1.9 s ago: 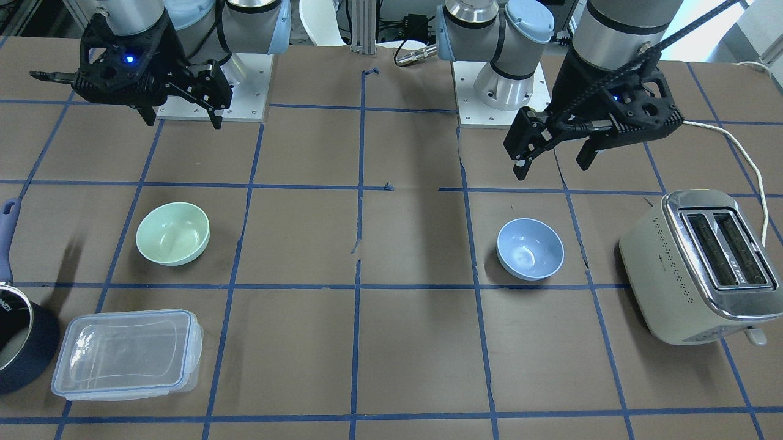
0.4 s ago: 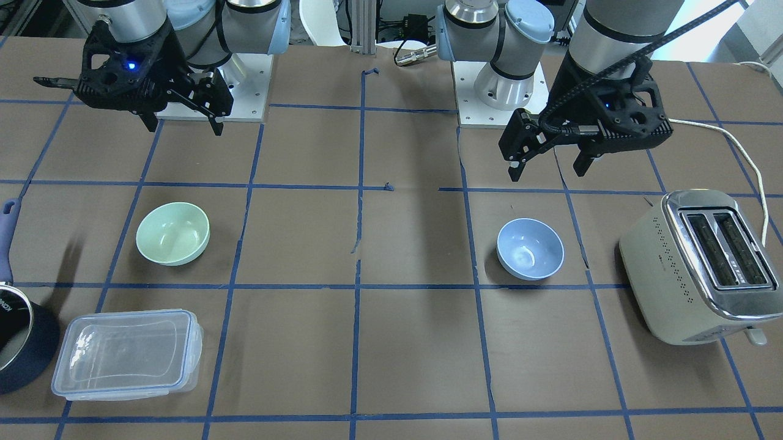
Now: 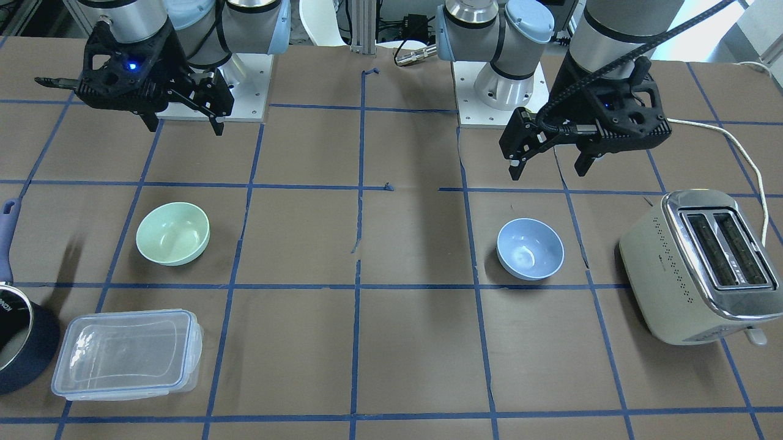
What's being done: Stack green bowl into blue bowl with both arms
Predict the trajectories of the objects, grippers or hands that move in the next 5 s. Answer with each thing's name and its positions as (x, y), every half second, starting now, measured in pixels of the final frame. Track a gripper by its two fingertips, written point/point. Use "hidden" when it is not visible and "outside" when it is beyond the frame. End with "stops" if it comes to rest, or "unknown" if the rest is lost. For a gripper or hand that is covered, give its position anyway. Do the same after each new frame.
blue bowl: (530, 249) (530, 249) (530, 249) (530, 249) (530, 249) (530, 249) (529, 249) (523, 249) (469, 249) (415, 248) (369, 248)
robot's left gripper: (578, 168)/(518, 174) (578, 170)/(517, 173) (578, 170)/(518, 173) (598, 183)/(540, 184) (611, 199)/(558, 200) (594, 227)/(549, 229) (566, 241)/(538, 242) (558, 247)/(547, 247) (536, 258)/(534, 258) (453, 253)/(451, 253) (401, 243)/(399, 243)
robot's right gripper: (219, 132)/(158, 128) (219, 132)/(159, 128) (219, 131)/(159, 128) (220, 132)/(160, 128) (220, 132)/(160, 128) (213, 142)/(153, 138) (203, 182)/(145, 177) (207, 220)/(157, 213) (218, 231)/(173, 225) (224, 238)/(181, 231) (226, 240)/(188, 234)

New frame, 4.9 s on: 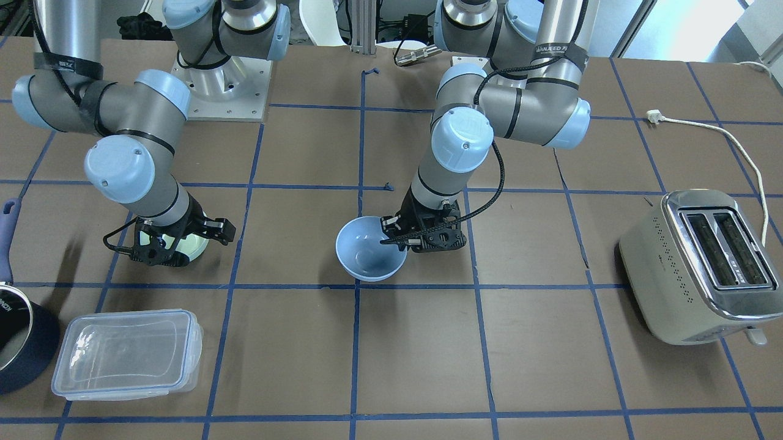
green bowl: (172, 233) (172, 233) (172, 233) (200, 230) (228, 227) (274, 225) (322, 222) (353, 223) (356, 232) (358, 241) (358, 241)
robot's left gripper: (406, 244)/(404, 244) (392, 238)/(390, 239) (398, 238)/(384, 239) (459, 235)/(412, 235) (565, 199)/(507, 197) (580, 172)/(519, 172) (566, 180)/(506, 180) (562, 183)/(503, 184) (563, 185)/(504, 186) (569, 186)/(510, 188) (572, 185)/(513, 188)
robot's right gripper: (226, 240)/(187, 234) (213, 239)/(202, 237) (204, 241)/(202, 241) (207, 243)/(205, 242) (268, 235)/(266, 234) (346, 238)/(343, 237) (378, 236)/(376, 235) (386, 236)/(384, 235) (390, 242)/(385, 240) (398, 253)/(361, 235) (350, 245)/(301, 227)

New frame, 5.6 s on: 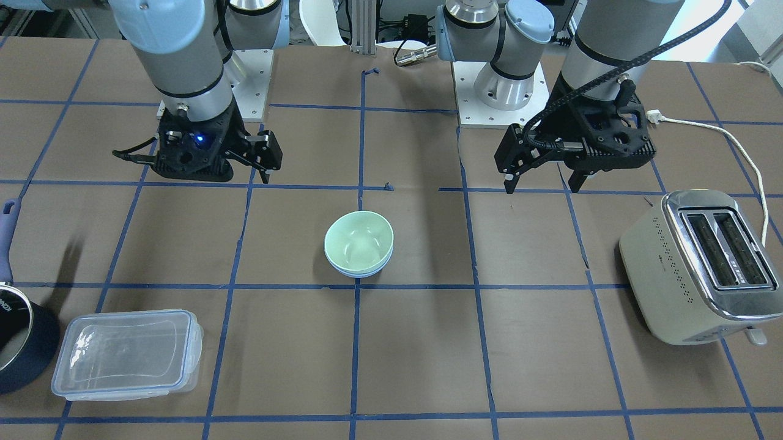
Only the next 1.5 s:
robot's right gripper: (267, 180)/(211, 176) (247, 147)/(190, 146) (227, 134)/(169, 132) (220, 125)/(161, 122)

